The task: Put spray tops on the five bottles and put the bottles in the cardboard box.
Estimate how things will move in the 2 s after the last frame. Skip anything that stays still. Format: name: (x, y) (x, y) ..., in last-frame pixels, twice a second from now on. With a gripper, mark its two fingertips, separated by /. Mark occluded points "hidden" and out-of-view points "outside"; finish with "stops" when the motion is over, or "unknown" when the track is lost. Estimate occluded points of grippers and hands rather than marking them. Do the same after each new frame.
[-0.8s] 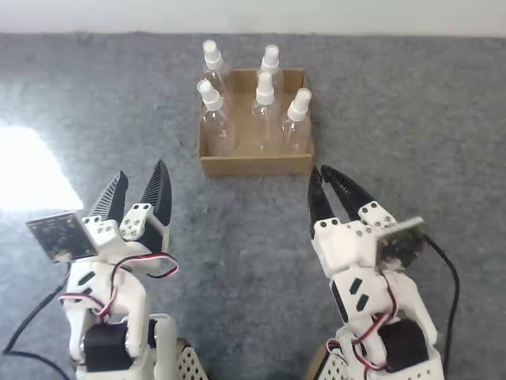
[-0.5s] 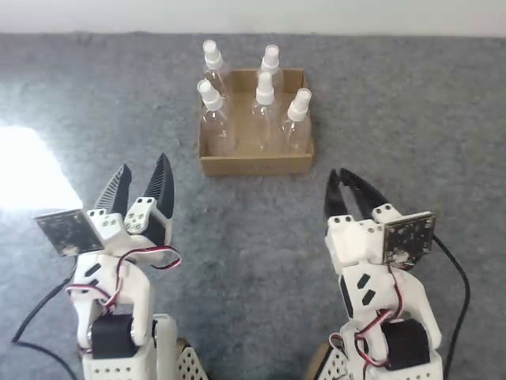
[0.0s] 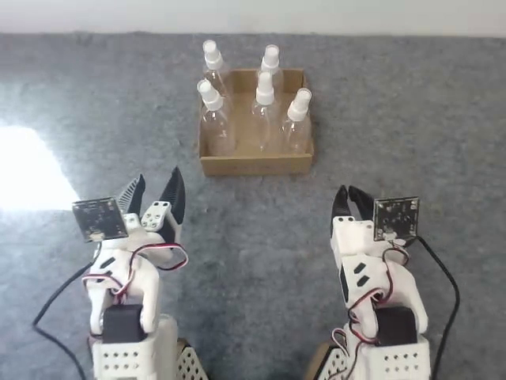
left gripper: (142, 173)/(177, 165) (156, 192)/(190, 187) (165, 224)/(197, 220) (167, 237)/(198, 234) (167, 237)/(198, 234)
right gripper: (342, 184)/(350, 185) (339, 199)/(347, 199) (338, 235)/(344, 237) (337, 259)/(343, 260) (337, 259)/(343, 260)

